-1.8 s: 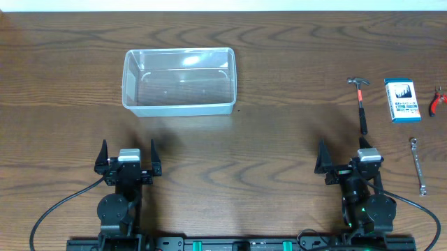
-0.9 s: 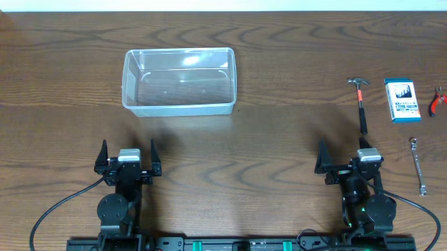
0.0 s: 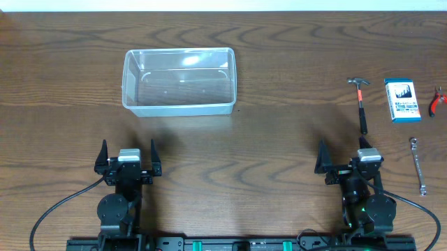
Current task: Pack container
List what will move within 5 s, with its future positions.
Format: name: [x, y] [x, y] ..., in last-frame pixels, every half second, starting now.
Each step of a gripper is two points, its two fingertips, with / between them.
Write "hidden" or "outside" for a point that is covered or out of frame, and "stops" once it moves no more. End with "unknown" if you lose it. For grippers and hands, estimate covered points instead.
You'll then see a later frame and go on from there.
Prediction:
robot's right gripper: [321, 140]/[358, 137] [321, 140]/[358, 137] [321, 140]/[358, 137] [321, 140]/[358, 137] [329, 133]/[365, 130] [323, 131]/[362, 122] [302, 84]/[339, 73] [254, 70]/[290, 54] [237, 58]/[274, 48] [227, 76]/[263, 71] [229, 81]/[265, 76]

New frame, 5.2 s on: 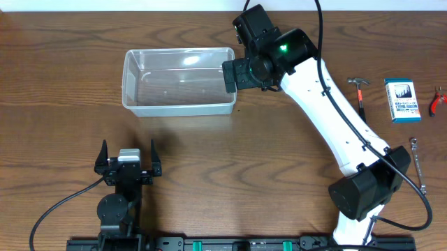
clear plastic container: [180, 82] [180, 82] [180, 82] [180, 82] [180, 82] [180, 82] [180, 82] [180, 82] [182, 82] [191, 82] [199, 82]
robot's left gripper: [111, 140]/[151, 140] [107, 142]/[146, 138] [29, 96]/[79, 87] [56, 77]/[89, 67] [54, 74]/[90, 66] [81, 92]/[112, 83] [97, 92]/[124, 81] [114, 86]/[140, 78] [129, 82]/[156, 77] [138, 81]/[163, 75] [160, 81]/[184, 77]
robot's right gripper: [229, 81]/[265, 76] [229, 81]/[265, 76] [229, 80]/[265, 75] [229, 80]/[265, 75] [229, 80]/[265, 75] [233, 80]/[269, 74] [233, 80]/[269, 73] [232, 79]/[268, 71] [233, 79]/[269, 70] [233, 79]/[269, 70] [236, 77]/[272, 69]

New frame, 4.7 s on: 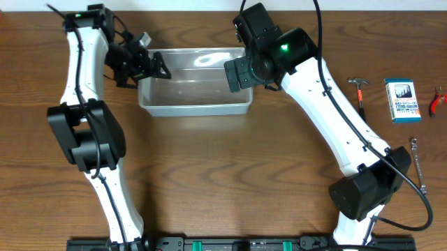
clear plastic container: [196, 82] [202, 82] [209, 82] [214, 82] [214, 82] [214, 82] [213, 82] [220, 82] [232, 93] [237, 102] [240, 108]
robot's left gripper: [145, 81]/[170, 75] [161, 79]/[185, 75] [118, 80]/[143, 69] [93, 91]/[116, 74] [91, 93]/[114, 75] stops
robot's right gripper: [234, 79]/[269, 70] [239, 76]/[275, 68] [261, 64]/[297, 60] [254, 83]/[285, 79] [260, 83]/[276, 80] [259, 88]/[275, 87] [266, 88]/[267, 88] [272, 84]/[273, 84] [289, 93]/[289, 93] [293, 100]/[293, 100] [295, 108]/[296, 108]

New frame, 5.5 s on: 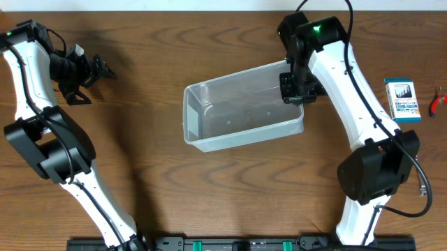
clear plastic container: [244, 106] [245, 110] [246, 114] stops
robot's right gripper: [299, 103]/[299, 103] [296, 114]/[296, 114] [302, 115]/[302, 115] [300, 119]/[300, 119] [299, 120]/[300, 120] [296, 120]/[304, 120] [287, 108]/[314, 110] [294, 92]/[333, 95] [311, 85]/[354, 89] [322, 70]/[366, 77] [322, 65]/[367, 71]

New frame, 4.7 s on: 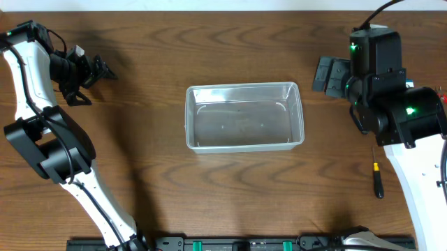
robot's right gripper: [322, 66]/[367, 72] [322, 63]/[367, 68] [325, 60]/[371, 66] [312, 69]/[354, 68] [283, 86]/[315, 72] [277, 81]/[307, 66] [276, 68]/[306, 50] [320, 77]/[356, 77] [358, 94]/[395, 98] [355, 94]/[390, 91] [347, 96]/[380, 93]

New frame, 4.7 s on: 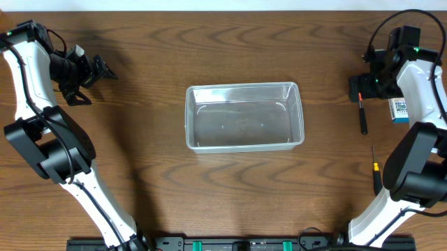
small hammer with orange and black handle: [360, 105] [360, 105] [360, 105] [360, 105] [360, 105] [360, 105] [360, 105] [360, 105] [364, 100] [362, 82] [311, 85]
robot's right gripper: [351, 95]/[384, 92] [343, 101]/[375, 98] [341, 103]/[372, 100] [339, 104]/[369, 102] [339, 104]/[369, 102] [345, 103]/[375, 102] [351, 100]/[370, 99] [358, 96]/[362, 96] [359, 95]/[361, 96] [359, 63]/[360, 63] [284, 80]/[284, 79]

